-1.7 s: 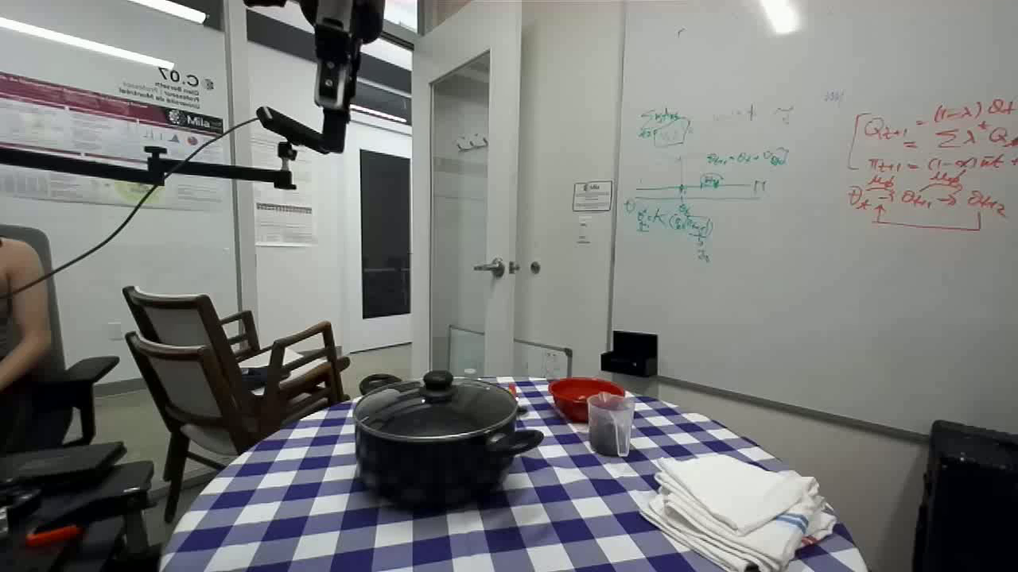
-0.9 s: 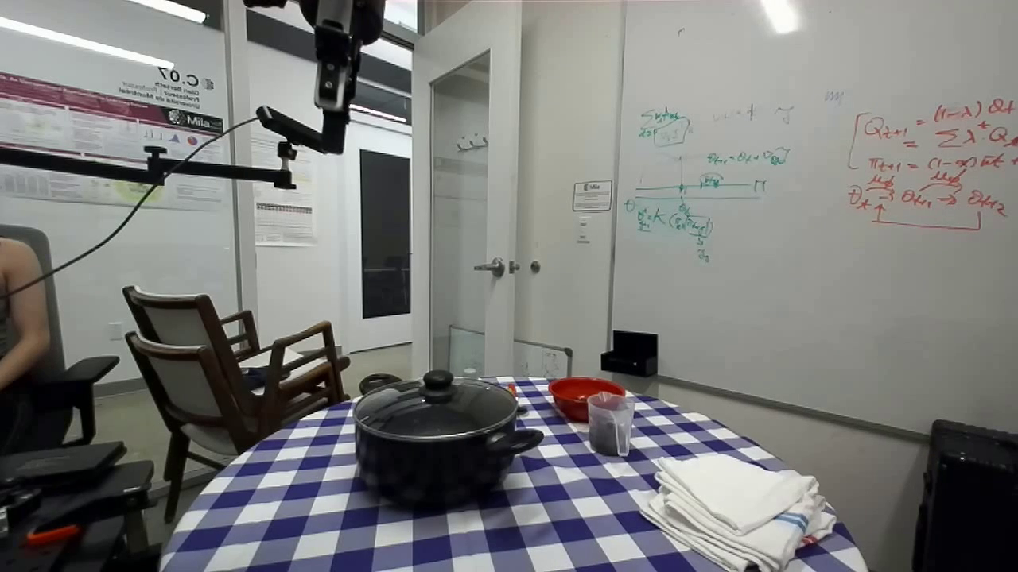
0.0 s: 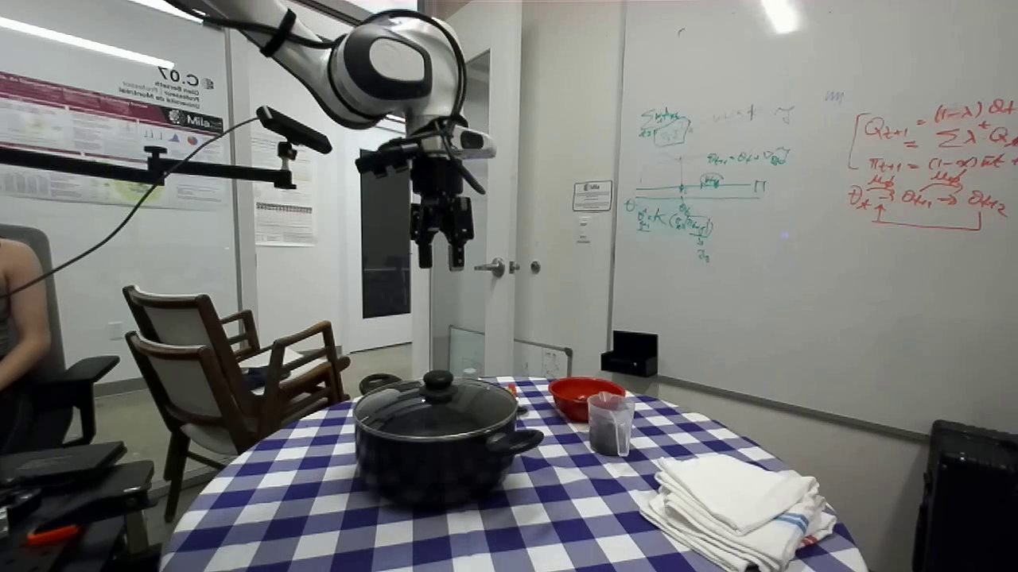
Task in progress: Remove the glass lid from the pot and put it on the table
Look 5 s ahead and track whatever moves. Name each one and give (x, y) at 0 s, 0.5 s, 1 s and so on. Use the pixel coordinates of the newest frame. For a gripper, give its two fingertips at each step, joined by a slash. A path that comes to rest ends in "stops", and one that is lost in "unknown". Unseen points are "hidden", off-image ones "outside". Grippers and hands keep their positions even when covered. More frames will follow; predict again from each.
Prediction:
gripper: (457, 272)/(428, 270) (441, 307)/(412, 300) (434, 339)/(407, 330) (428, 360)/(406, 349) (427, 373)/(407, 361) (432, 381)/(412, 369) (430, 392)/(414, 380) (425, 394)/(418, 389) (431, 392)/(420, 384) (452, 380)/(431, 367) (456, 379)/(436, 367)

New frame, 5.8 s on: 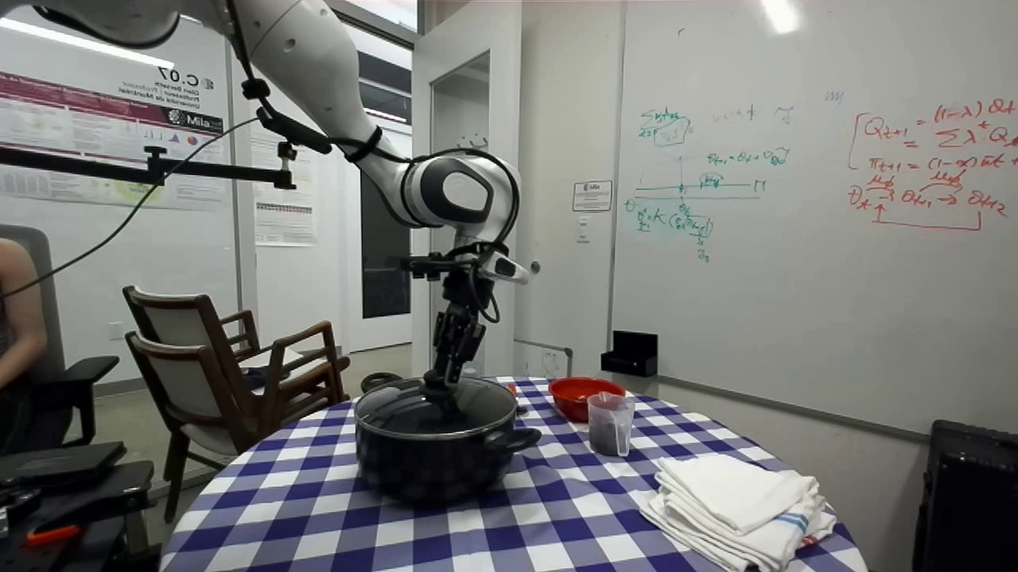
glass pot lid: (436, 405) (436, 405) (436, 405) (436, 405) (438, 398) (437, 353) (416, 345) (385, 438) (354, 531) (384, 570) (387, 570)
gripper: (450, 387)/(439, 380) (450, 387)/(438, 379) (452, 391)/(432, 377) (440, 395)/(425, 384) (436, 390)/(426, 382) (456, 327)/(442, 324) (393, 284)/(386, 286) (319, 386)/(326, 378) (326, 518)/(338, 494) outside/(366, 560) outside/(387, 554)

